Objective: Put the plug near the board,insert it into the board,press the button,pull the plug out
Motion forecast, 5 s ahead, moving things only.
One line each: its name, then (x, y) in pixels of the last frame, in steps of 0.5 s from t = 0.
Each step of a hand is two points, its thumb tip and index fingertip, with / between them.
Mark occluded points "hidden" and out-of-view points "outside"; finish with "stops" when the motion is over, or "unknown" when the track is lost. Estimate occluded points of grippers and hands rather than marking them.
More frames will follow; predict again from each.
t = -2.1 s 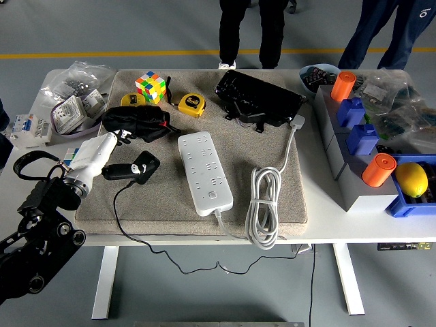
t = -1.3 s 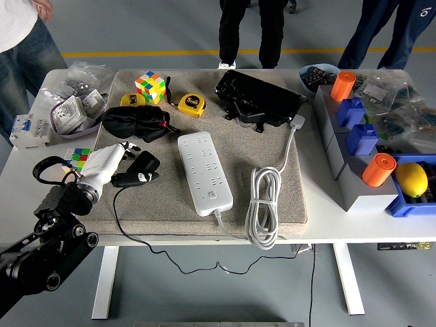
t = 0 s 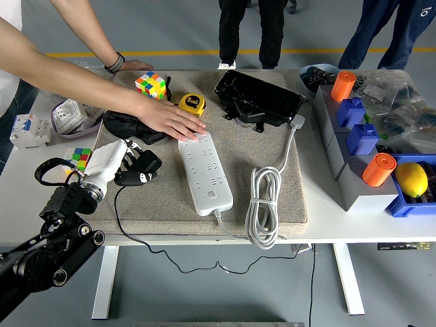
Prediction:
black power adapter plug: (146, 166) (152, 159) (174, 156) (185, 161) (188, 162) (184, 165) (181, 166) (179, 168) stops
left robot hand: (157, 174)/(143, 153) (164, 168)/(151, 145) (185, 167)/(174, 141) (196, 173)/(188, 147) (197, 175)/(191, 149) (193, 177)/(187, 151) (189, 178)/(184, 153) (188, 180)/(183, 154) (185, 181)/(184, 155) (181, 182)/(186, 155) (193, 174)/(188, 146)
human hand on the right: (183, 112)/(206, 126) (184, 110)/(208, 121) (184, 112)/(207, 125) (184, 112)/(206, 130) (184, 112)/(206, 130) (184, 112)/(207, 130) (184, 112)/(207, 130) (184, 112)/(207, 130) (184, 112)/(207, 130) (184, 112)/(207, 130) (169, 90)/(191, 104)

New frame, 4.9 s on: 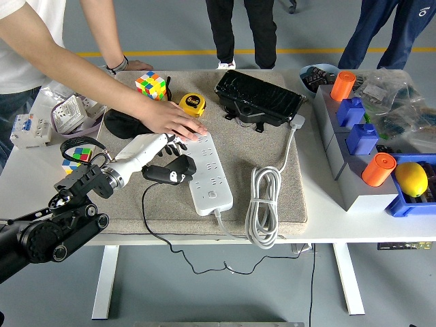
left robot hand: (192, 178)/(187, 149) (199, 161)/(194, 131) (199, 187)/(193, 157) (193, 189)/(187, 160) (186, 187)/(179, 160) (185, 187)/(178, 161) (191, 190)/(187, 161) (201, 188)/(196, 160) (207, 188)/(202, 160) (210, 190)/(205, 161) (213, 187)/(207, 158)
human hand on the left: (134, 71)/(153, 67) (134, 71)/(153, 67) (109, 48)/(112, 55) outside outside outside outside outside outside outside outside
human hand on the right: (184, 112)/(207, 130) (109, 0)/(127, 1) outside outside (82, 7)/(96, 20) (157, 55)/(167, 72) (194, 116)/(208, 134) stops

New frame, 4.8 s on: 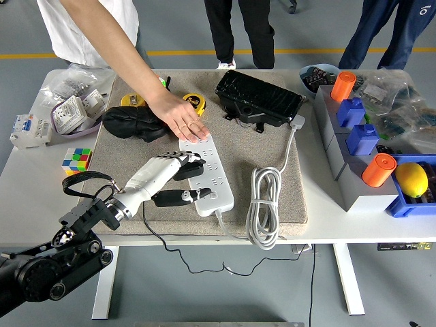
left robot hand: (211, 191)/(206, 161) (215, 183)/(210, 154) (225, 180)/(219, 155) (216, 211)/(224, 179) (207, 227)/(224, 191) (202, 229)/(219, 192) (198, 231)/(216, 194) (204, 224)/(219, 188) (225, 183)/(225, 151) (211, 147)/(207, 128) (188, 128)/(183, 110)

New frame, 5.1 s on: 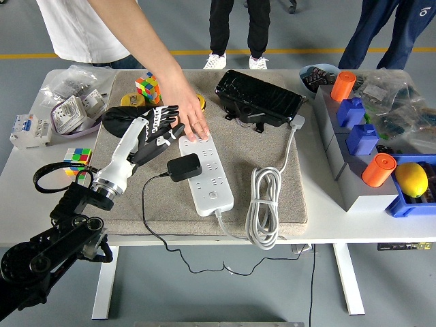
left robot hand: (184, 125)/(178, 107) (181, 123)/(175, 106) (182, 122)/(176, 105) (213, 157)/(208, 130) (206, 212)/(216, 179) (203, 227)/(218, 194) (203, 227)/(217, 196) (201, 227)/(215, 196) (206, 221)/(219, 188) (221, 180)/(223, 145) (216, 166)/(209, 135)

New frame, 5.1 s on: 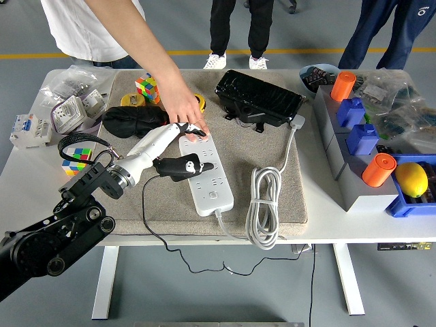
black power adapter plug: (185, 167) (185, 167) (185, 167) (185, 167) (185, 167) (187, 166) (185, 161) (169, 155) (151, 159) (146, 165) (146, 166)
left robot hand: (214, 166)/(206, 135) (201, 174)/(195, 140) (196, 179)/(190, 148) (198, 177)/(190, 152) (200, 174)/(190, 153) (203, 173)/(193, 151) (199, 167)/(191, 145) (180, 156)/(173, 137) (163, 159)/(153, 142) (159, 166)/(150, 146) (158, 158)/(148, 133)
human hand on the right: (200, 116)/(209, 135) (200, 116)/(209, 135) (200, 116)/(209, 135) (200, 116)/(209, 135) (200, 116)/(209, 135) (200, 116)/(210, 135) (201, 115)/(209, 135) (170, 76)/(177, 92) (111, 10)/(119, 17) outside outside

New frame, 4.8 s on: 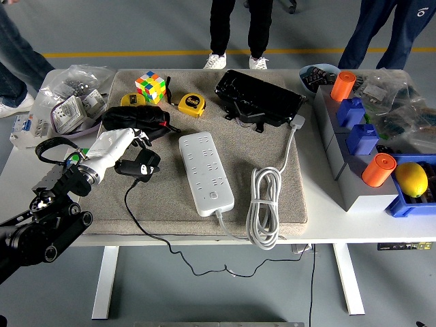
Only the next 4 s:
left robot hand: (159, 169)/(151, 145) (156, 141)/(143, 114) (143, 114)/(132, 92) (135, 104)/(127, 85) (134, 104)/(125, 86) (132, 104)/(122, 88) (133, 104)/(124, 89) stops

